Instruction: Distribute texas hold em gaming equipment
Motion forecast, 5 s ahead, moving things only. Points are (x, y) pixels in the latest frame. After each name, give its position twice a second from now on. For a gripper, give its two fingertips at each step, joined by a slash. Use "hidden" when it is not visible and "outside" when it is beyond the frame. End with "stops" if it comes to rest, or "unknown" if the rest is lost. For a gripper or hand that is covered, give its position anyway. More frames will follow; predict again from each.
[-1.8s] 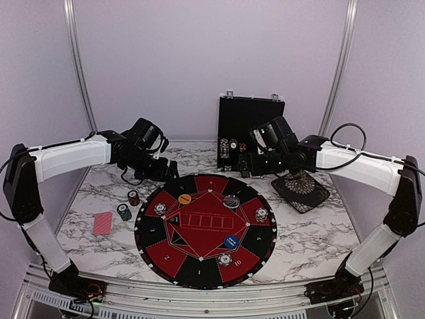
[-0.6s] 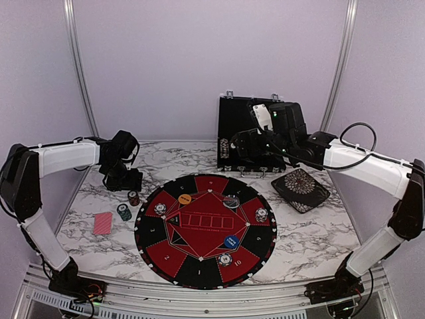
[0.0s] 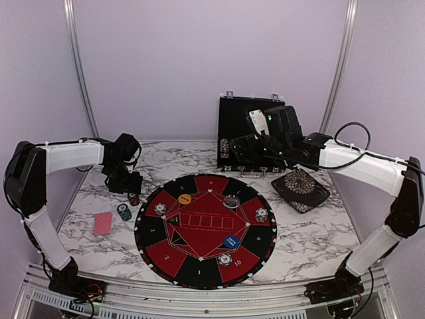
red and black chip stack: (133, 195) (133, 195) (133, 195) (133, 195) (133, 195) (133, 195) (133, 195) (133, 193) (136, 188) (150, 186) (161, 188)
left gripper: (127, 193)/(140, 194) (127, 194)/(140, 195) (127, 196)/(140, 196) (128, 196)/(140, 196) (128, 197)/(139, 197) (128, 197)/(139, 196) (128, 197)/(139, 196) (128, 195)/(139, 193) (132, 190)/(142, 189) (146, 188)/(156, 187) (157, 190)/(167, 189)

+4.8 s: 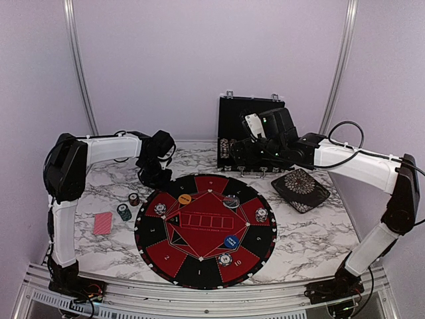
left gripper: (157, 189)/(167, 188) (157, 191)/(168, 190) (157, 193)/(168, 192) (157, 190)/(169, 190) (155, 177)/(166, 178) (138, 185)/(149, 186) (128, 190)/(140, 192) (127, 191)/(140, 193) (127, 192)/(140, 193) (127, 197)/(141, 197) (128, 199)/(141, 199)

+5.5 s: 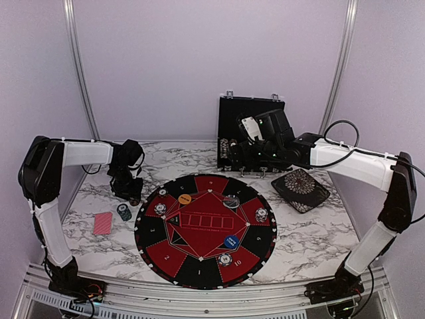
red and black chip stack: (133, 198) (133, 198) (133, 198) (133, 198) (133, 198) (134, 195) (138, 193) (146, 191) (159, 194) (168, 197) hidden
left gripper: (129, 200)/(140, 199) (129, 200)/(140, 199) (129, 200)/(139, 199) (129, 200)/(139, 199) (129, 200)/(139, 199) (129, 197)/(140, 196) (134, 194)/(144, 194) (141, 192)/(152, 192) (154, 195)/(165, 195) (171, 204)/(182, 204) (195, 221)/(205, 221)
right gripper: (234, 166)/(228, 156) (234, 166)/(228, 156) (234, 167)/(228, 157) (234, 167)/(228, 157) (234, 167)/(228, 157) (234, 167)/(228, 157) (233, 167)/(228, 157) (233, 166)/(228, 156) (236, 165)/(231, 155) (245, 166)/(240, 156) (264, 169)/(260, 159)

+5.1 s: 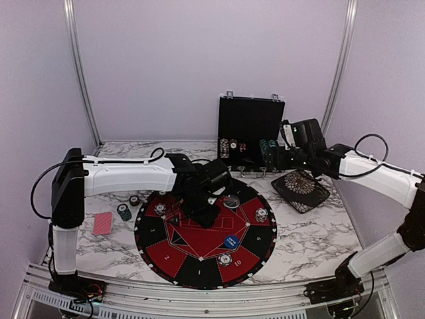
left gripper: (201, 225)/(211, 226) (222, 246)/(232, 246) (236, 259)/(246, 259) (236, 260)/(246, 261) (236, 261)/(246, 261) (236, 260)/(248, 261) (232, 246)/(244, 247) (198, 205)/(209, 206) (155, 185)/(166, 186) (130, 189)/(143, 191) (129, 192)/(142, 193)
right gripper: (269, 169)/(266, 160) (277, 179)/(274, 169) (283, 183)/(279, 172) (284, 185)/(280, 174) (284, 185)/(280, 174) (284, 185)/(280, 175) (281, 181)/(277, 170) (268, 172)/(264, 163) (258, 167)/(253, 158) stops

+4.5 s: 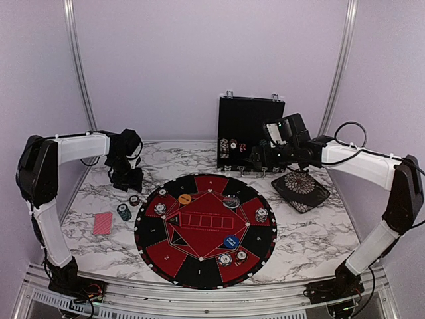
red and black chip stack: (134, 201) (134, 201) (134, 201) (134, 201) (134, 199) (134, 197) (159, 197) (185, 198) (209, 207) (215, 215) (215, 215)
left gripper: (129, 189)/(141, 191) (129, 192)/(142, 193) (128, 199)/(141, 200) (129, 202)/(141, 202) (129, 200)/(140, 200) (129, 198)/(140, 198) (154, 199)/(165, 199) (180, 199)/(191, 200) (205, 209)/(215, 210) (211, 216)/(221, 219) (201, 209)/(212, 211)

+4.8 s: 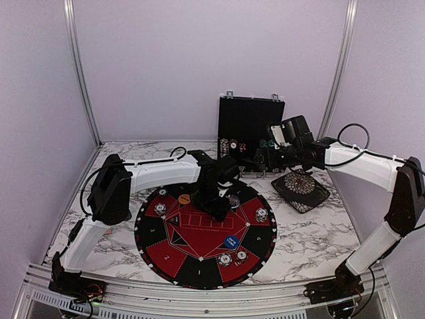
left gripper: (211, 217)/(222, 220) (182, 193)/(192, 193) (155, 172)/(164, 170) (149, 172)/(158, 169) (149, 174)/(158, 171) (149, 175)/(157, 172) stops
right gripper: (260, 169)/(254, 160) (239, 188)/(232, 180) (221, 208)/(213, 202) (217, 219)/(208, 214) (216, 219)/(208, 215) (218, 219)/(210, 215) (218, 219)/(210, 216) (221, 219)/(213, 215) (231, 213)/(223, 209) (242, 206)/(234, 202) (253, 201)/(245, 198)

